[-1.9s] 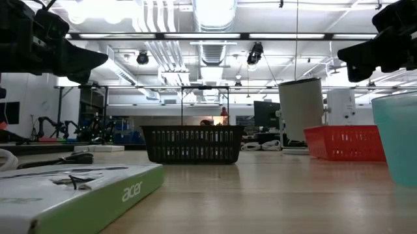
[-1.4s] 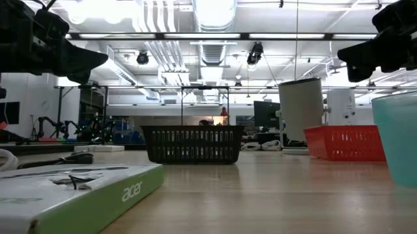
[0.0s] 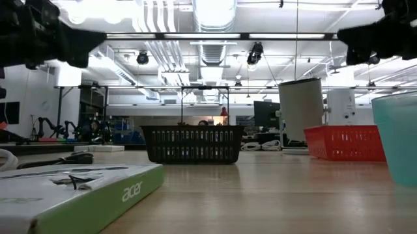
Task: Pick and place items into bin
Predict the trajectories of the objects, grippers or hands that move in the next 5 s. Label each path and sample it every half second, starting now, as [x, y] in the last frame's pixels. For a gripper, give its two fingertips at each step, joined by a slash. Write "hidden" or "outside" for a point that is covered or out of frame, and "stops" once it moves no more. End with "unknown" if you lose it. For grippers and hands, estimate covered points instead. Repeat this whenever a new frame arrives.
robot's left gripper: [108, 43]/[108, 43] [115, 36]/[112, 33] [124, 24]/[120, 17] [125, 28]/[121, 21] [126, 35]/[122, 29] stops
robot's right gripper: [337, 33]/[336, 33] [327, 21]/[325, 23] [313, 18]/[308, 23] [290, 18]/[290, 23] [267, 43]/[271, 42] [256, 48]/[261, 46] [255, 54]/[261, 50] [247, 75]/[250, 69] [244, 83]/[248, 77] [246, 88]/[251, 84] [245, 94]/[250, 91]

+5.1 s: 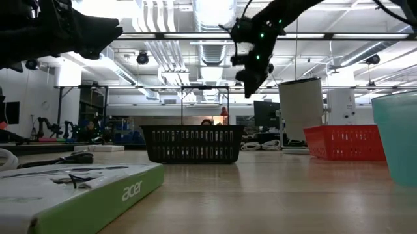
robot's right gripper: [246, 100]/[250, 96] [239, 108]/[242, 105] [244, 121]/[247, 117] [242, 123]/[245, 121] [244, 128]/[247, 125] [244, 133]/[248, 130] [244, 139]/[247, 136] [243, 141]/[248, 138] [248, 147]/[252, 143] stops

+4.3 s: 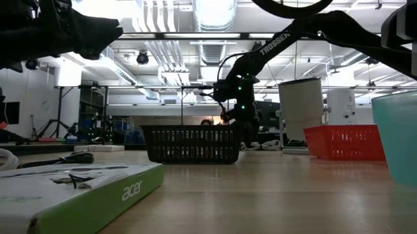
bundled white cable: [261, 146] [262, 145] [262, 145] [262, 144] [263, 144] [263, 143] [252, 138] [238, 124] [227, 111] [223, 96] [221, 85]
robot's right gripper: [247, 147]/[251, 143] [250, 147]/[253, 143] [252, 145]/[253, 142] [253, 143]/[254, 143] [253, 144]/[253, 144] [253, 144]/[253, 144] [238, 135]/[238, 135] [228, 117]/[228, 117] [216, 100]/[216, 100] [215, 85]/[215, 85] [222, 67]/[222, 67]

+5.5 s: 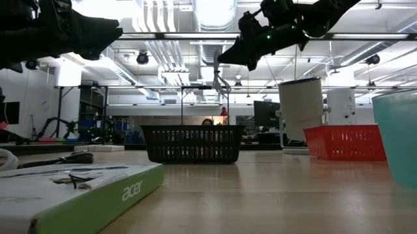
bundled white cable: [219, 77] [215, 69] [216, 66] [224, 66] [235, 63] [246, 54] [256, 49] [265, 49] [273, 49] [291, 45] [314, 39]
robot's left gripper: [126, 38]/[122, 32] [126, 38]/[122, 32] [130, 49]/[126, 44] [132, 54]/[127, 47] stops
robot's right gripper: [216, 59]/[216, 59] [211, 53]/[211, 53] [211, 51]/[211, 51] [218, 49]/[218, 49] [227, 47]/[227, 47] [238, 35]/[238, 35] [248, 28]/[248, 28] [257, 32]/[257, 32] [261, 34]/[261, 34] [271, 24]/[271, 24] [287, 10]/[287, 10]

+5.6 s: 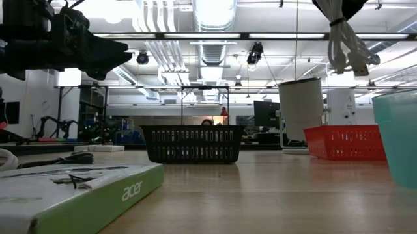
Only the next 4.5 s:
bundled white cable: [343, 31] [379, 22] [402, 16] [404, 14] [409, 20] [416, 29] hidden hidden hidden hidden
robot's right gripper: outside outside outside [402, 23]/[401, 23] outside outside outside outside outside outside

